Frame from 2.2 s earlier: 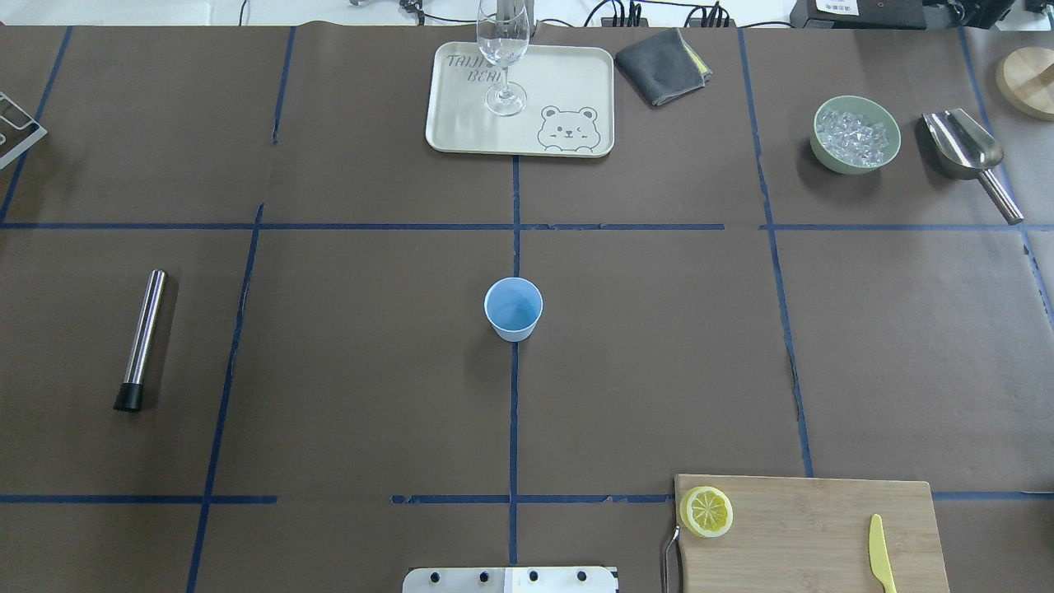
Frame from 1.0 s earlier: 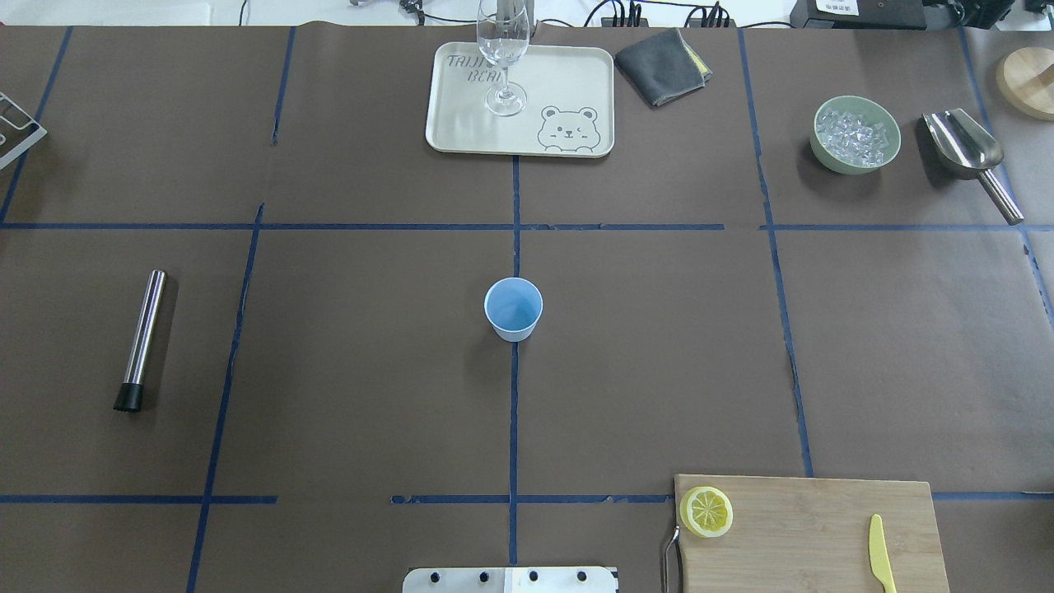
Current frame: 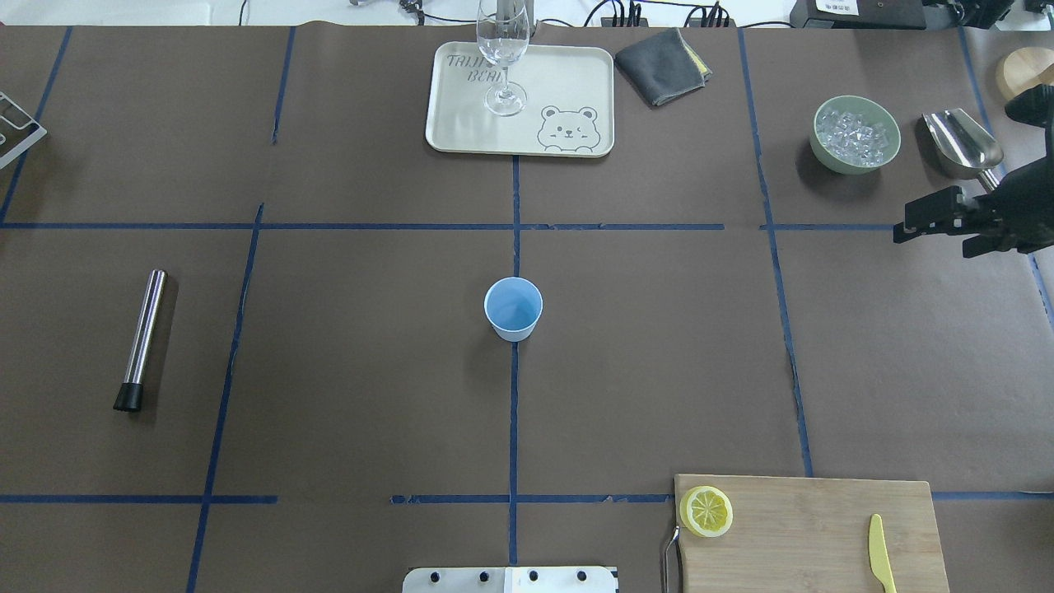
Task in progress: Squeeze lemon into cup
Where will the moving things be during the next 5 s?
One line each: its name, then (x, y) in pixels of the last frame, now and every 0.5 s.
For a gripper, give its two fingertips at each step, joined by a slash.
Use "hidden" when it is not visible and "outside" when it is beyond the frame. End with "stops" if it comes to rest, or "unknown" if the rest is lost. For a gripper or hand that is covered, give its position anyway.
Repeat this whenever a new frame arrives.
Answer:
robot's left gripper: outside outside/(13, 156) (6, 168)/(70, 177) (45, 189)/(108, 197) (64, 196)/(125, 204) stops
robot's right gripper: (896, 236)/(961, 249) (814, 321)/(882, 339) (723, 429)/(792, 439) (684, 493)/(752, 497) (677, 519)/(743, 520) (676, 517)/(742, 518) (677, 513)/(742, 515) (669, 511)/(734, 513) (668, 507)/(731, 509) (673, 503)/(725, 505) (679, 497)/(722, 499)

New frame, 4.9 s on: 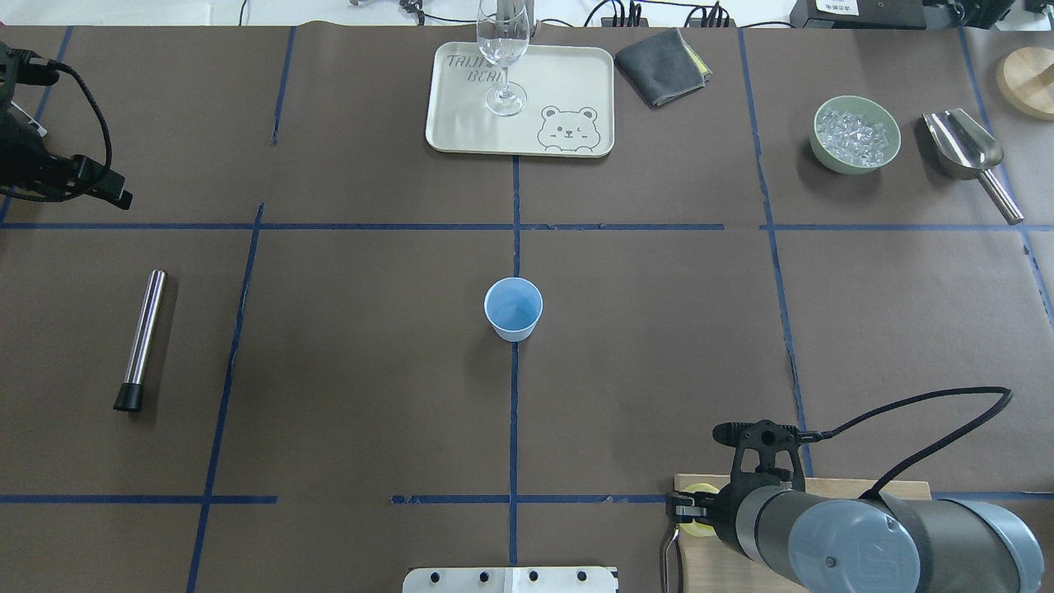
lemon slice: (708, 511) (709, 500) (710, 485) (686, 445) (632, 379) (579, 312) (549, 293) (523, 282) (515, 288) (511, 295) (514, 312)
robot's right gripper: (678, 499)/(721, 501) (681, 491)/(723, 494) (687, 480)/(726, 483) (673, 451)/(711, 457) (624, 387)/(662, 395) (557, 300)/(594, 310) (513, 270)/(549, 280) (502, 270)/(539, 280) (499, 279)/(537, 288) (491, 286)/(533, 296) (483, 285)/(538, 298)

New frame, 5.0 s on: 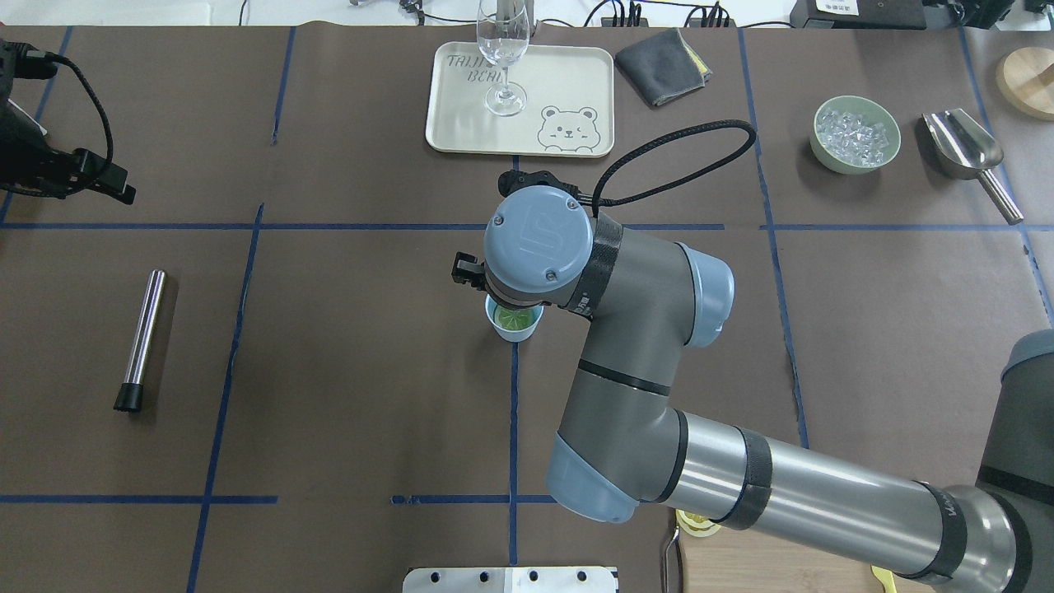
steel muddler with black tip: (142, 341) (142, 341) (142, 341) (142, 341) (142, 341) (142, 341) (142, 341) (140, 340) (137, 336) (139, 289) (143, 185)
robot's left gripper: (67, 192)/(130, 197) (80, 215)/(141, 220) (96, 267)/(156, 274) (111, 299)/(169, 307) (113, 305)/(171, 312) (112, 308)/(171, 312) (112, 310)/(171, 314) (125, 313)/(167, 316) (140, 312)/(157, 313) (133, 265)/(152, 267) (120, 146)/(143, 150)
robot's right gripper: (483, 285)/(538, 298) (497, 272)/(563, 287) (604, 232)/(671, 243) (729, 175)/(799, 176) (884, 138)/(955, 130) (928, 135)/(999, 127) (936, 135)/(1006, 127) (942, 137)/(1013, 129) (951, 140)/(1021, 133) (1000, 161)/outside outside

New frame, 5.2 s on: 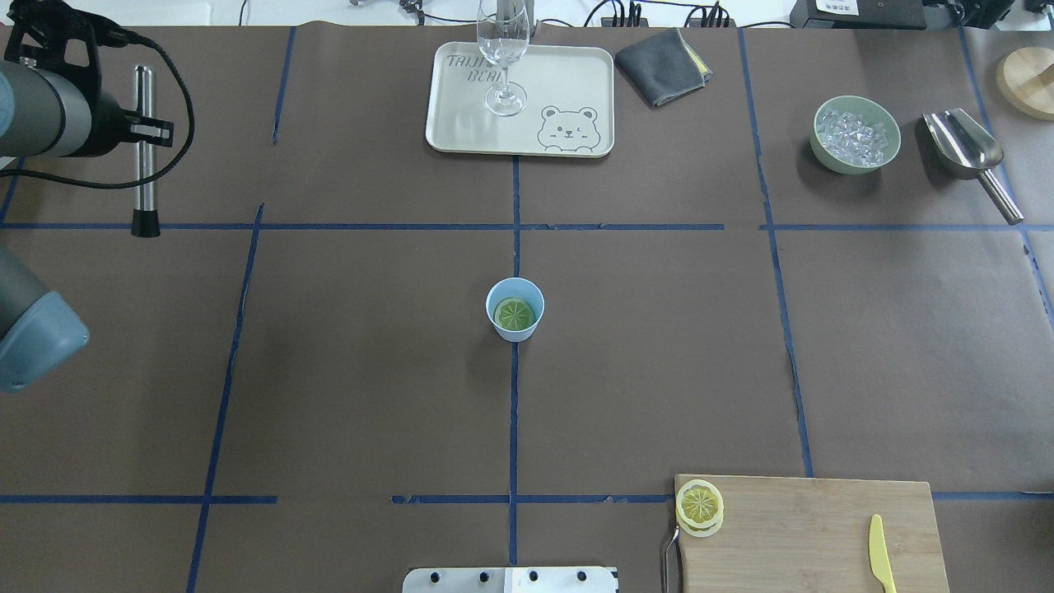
steel muddler with black tip: (145, 152) (227, 83) (278, 46) (361, 79) (416, 107) (443, 185) (470, 244) (483, 246) (477, 250) (479, 252) (497, 251)
robot's left gripper: (136, 121)/(159, 126) (220, 47)/(243, 54) (266, 6)/(289, 13) (358, 40)/(378, 43) (406, 98)/(426, 100) (425, 208)/(448, 210) (453, 221)/(478, 226) (471, 230)/(496, 235) (457, 226)/(481, 230) (467, 229)/(490, 233) (493, 226)/(516, 232)

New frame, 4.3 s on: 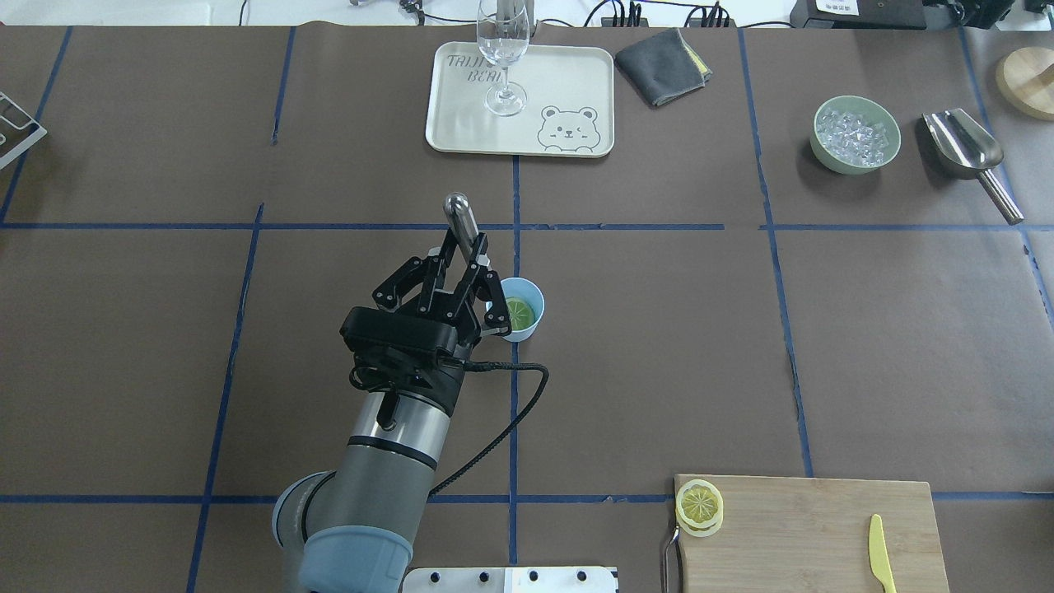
steel muddler with black tip: (473, 252) (490, 251) (507, 250) (506, 258) (507, 265) (510, 268) (512, 271) (519, 251) (530, 222) (514, 180) (460, 152)
robot's left gripper: (457, 228)/(481, 232) (486, 229)/(510, 234) (496, 229)/(519, 235) (494, 236)/(516, 242) (494, 242)/(515, 247) (502, 248)/(522, 254) (502, 251)/(523, 257) (514, 240)/(536, 247) (525, 205)/(549, 215) (514, 141)/(541, 155) (455, 113)/(479, 131)

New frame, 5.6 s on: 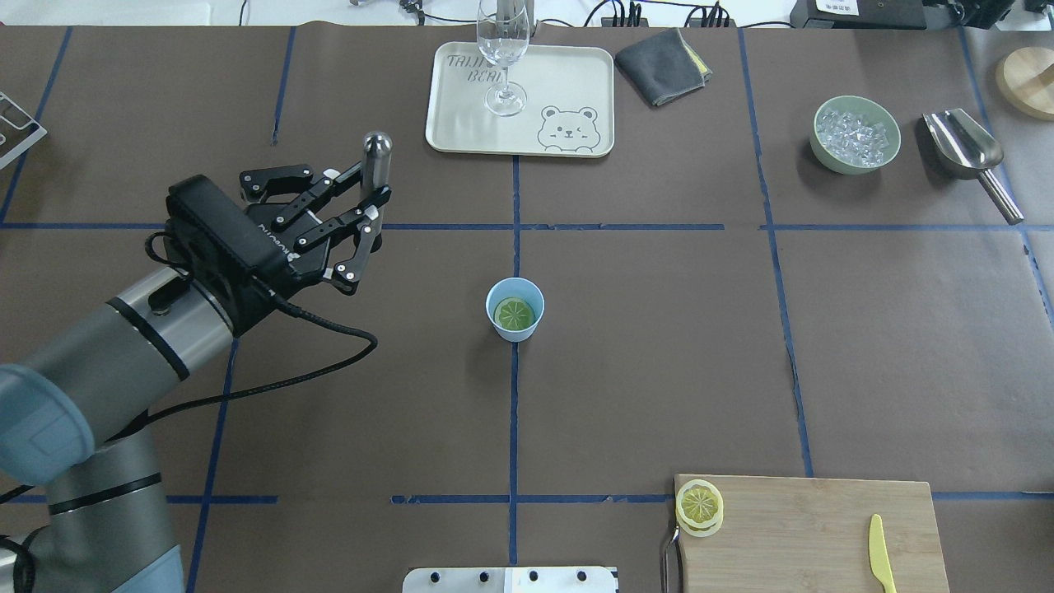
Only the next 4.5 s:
steel muddler with black tip: (374, 191) (271, 219) (161, 198) (47, 200) (29, 246) (37, 287) (72, 316) (101, 332) (131, 336) (145, 340)
robot's left gripper: (366, 168)/(386, 186) (255, 193)/(272, 213) (82, 145)/(99, 164) (29, 188)/(45, 203) (22, 233)/(42, 241) (47, 264)/(67, 267) (76, 286)/(96, 288) (106, 302)/(125, 304) (142, 310)/(160, 311) (146, 314)/(164, 314)

